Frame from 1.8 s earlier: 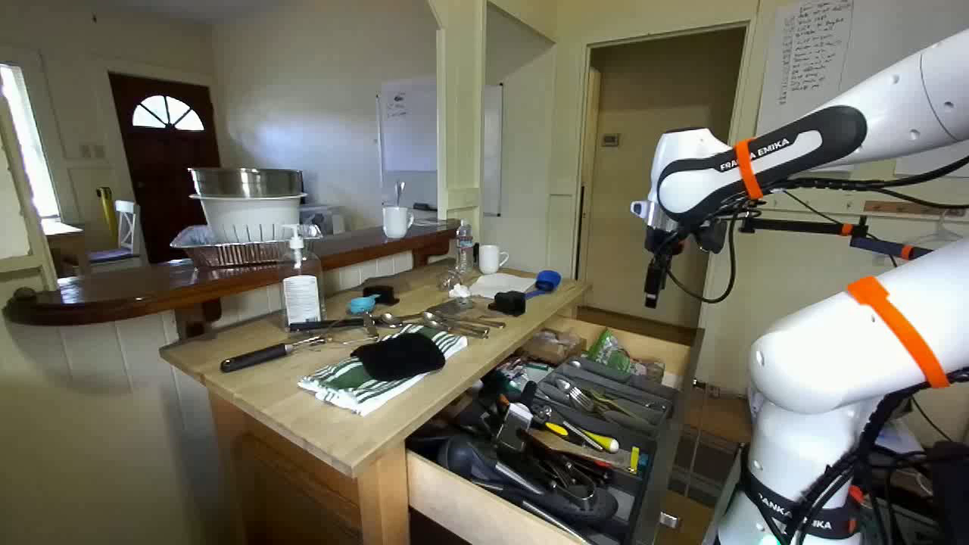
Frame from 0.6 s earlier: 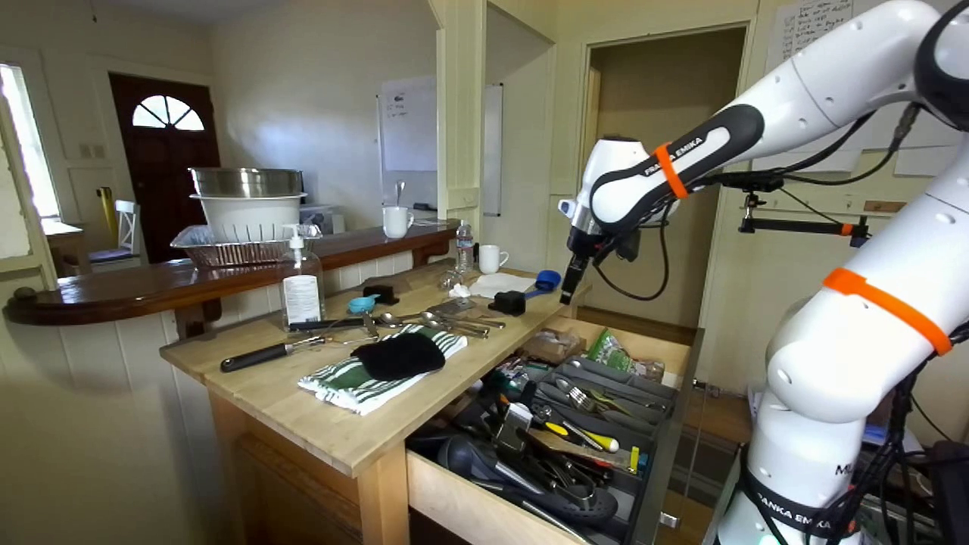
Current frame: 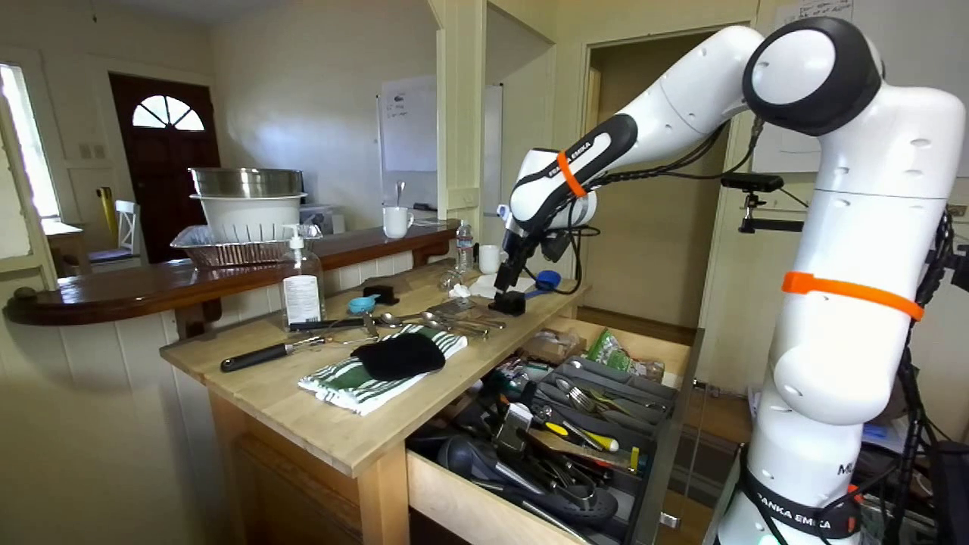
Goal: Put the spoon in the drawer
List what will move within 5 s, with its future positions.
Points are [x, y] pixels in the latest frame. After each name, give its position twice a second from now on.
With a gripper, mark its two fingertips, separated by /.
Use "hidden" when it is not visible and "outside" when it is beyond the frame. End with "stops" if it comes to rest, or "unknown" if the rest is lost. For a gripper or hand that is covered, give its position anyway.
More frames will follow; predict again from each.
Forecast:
gripper: [512, 286]/[501, 301] [477, 293]/[465, 309] [473, 293]/[461, 309] [468, 302]/[456, 318] [460, 312]/[454, 320] [450, 316]/[445, 322] stops

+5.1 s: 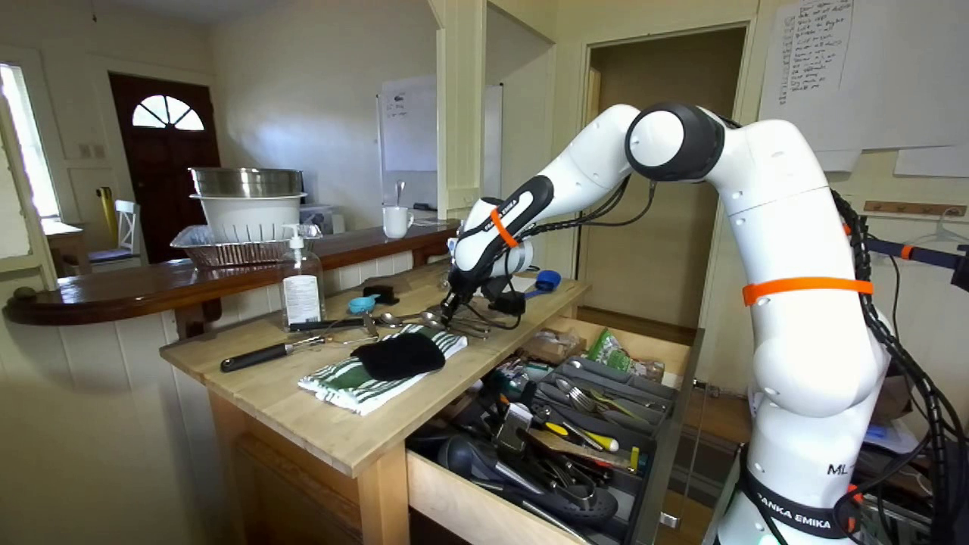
metal spoon: [453, 324] [446, 309] [444, 288] [501, 297] [595, 324] [588, 324] [597, 338] [594, 343] [603, 350] stops
gripper: [446, 321]/[444, 324] [445, 321]/[444, 322] [438, 287]/[436, 288] [493, 297]/[491, 298] [586, 322]/[585, 323] [580, 322]/[579, 323] [591, 339]/[590, 340] [583, 342]/[582, 343] [594, 350]/[593, 351] stops

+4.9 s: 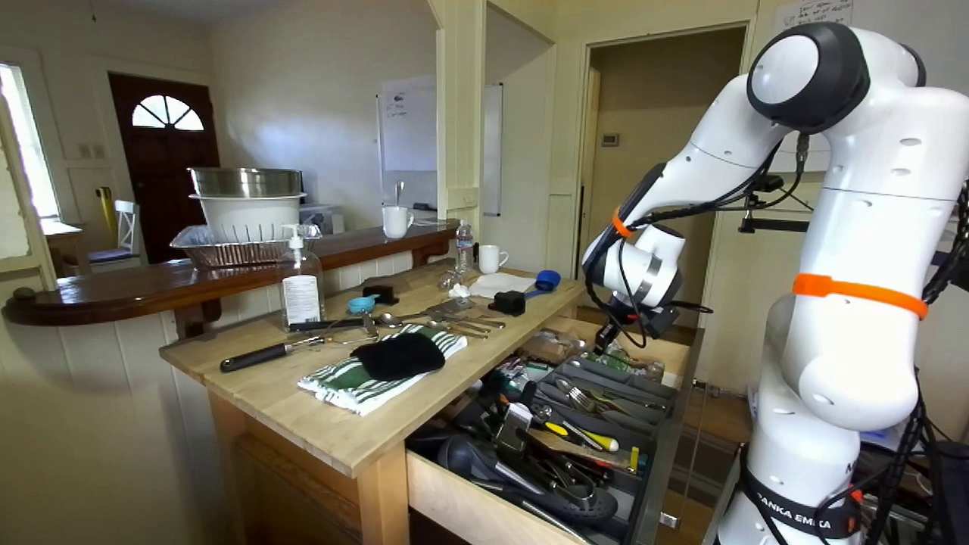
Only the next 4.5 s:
metal spoon: [604, 354] [602, 357] [601, 362] [598, 372] [594, 382] [592, 391] stops
gripper: [598, 353]/[596, 355] [592, 356]/[590, 357] [595, 358]/[594, 359] [593, 361]/[592, 363] [584, 381]/[583, 383] [582, 393]/[580, 394] [580, 393]/[579, 394] [580, 394]/[579, 395] [580, 389]/[573, 396] [582, 370]/[567, 381]

